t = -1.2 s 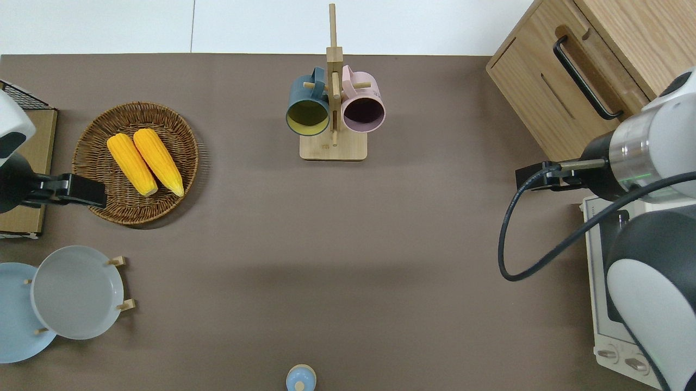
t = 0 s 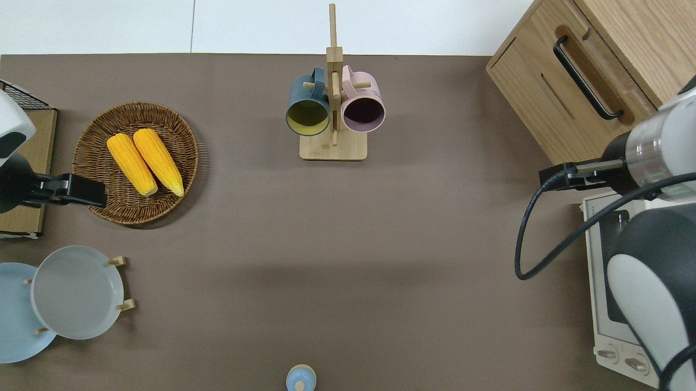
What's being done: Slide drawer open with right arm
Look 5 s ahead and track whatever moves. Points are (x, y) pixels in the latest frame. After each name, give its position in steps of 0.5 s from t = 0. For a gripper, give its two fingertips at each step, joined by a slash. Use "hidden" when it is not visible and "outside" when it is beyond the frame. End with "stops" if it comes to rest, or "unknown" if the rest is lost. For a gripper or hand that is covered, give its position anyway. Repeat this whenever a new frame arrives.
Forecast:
wooden drawer with black handle: (656, 41) (656, 41) (656, 41) (656, 41) (656, 41) (656, 41) (656, 41) (650, 44) (619, 61) (583, 82) (550, 101)
right gripper: (541, 173)/(542, 185) (588, 112)/(586, 121) (616, 72)/(611, 80) (613, 66)/(608, 73) (611, 62)/(606, 70) (608, 64)/(604, 71) (594, 77)/(590, 84) (588, 81)/(584, 87) (553, 99)/(551, 105) (514, 121)/(512, 127) (478, 141)/(476, 148)

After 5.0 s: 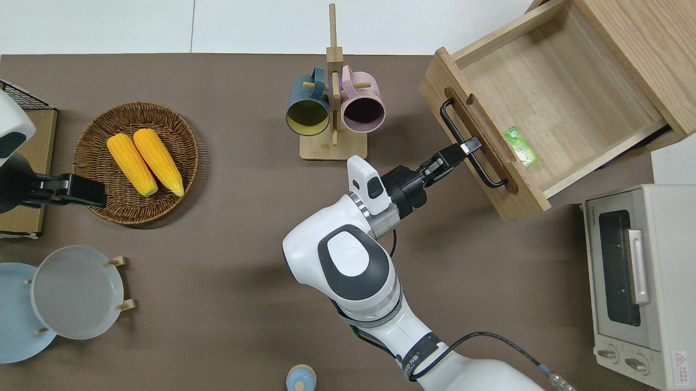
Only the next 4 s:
right gripper: (478, 141)/(476, 148) (472, 146)/(470, 152) (470, 145)/(467, 152) (468, 143)/(466, 149) (462, 156)/(459, 164) (471, 179)/(471, 190) (503, 180)/(504, 193) (543, 171)/(543, 183) (573, 164)/(572, 176)

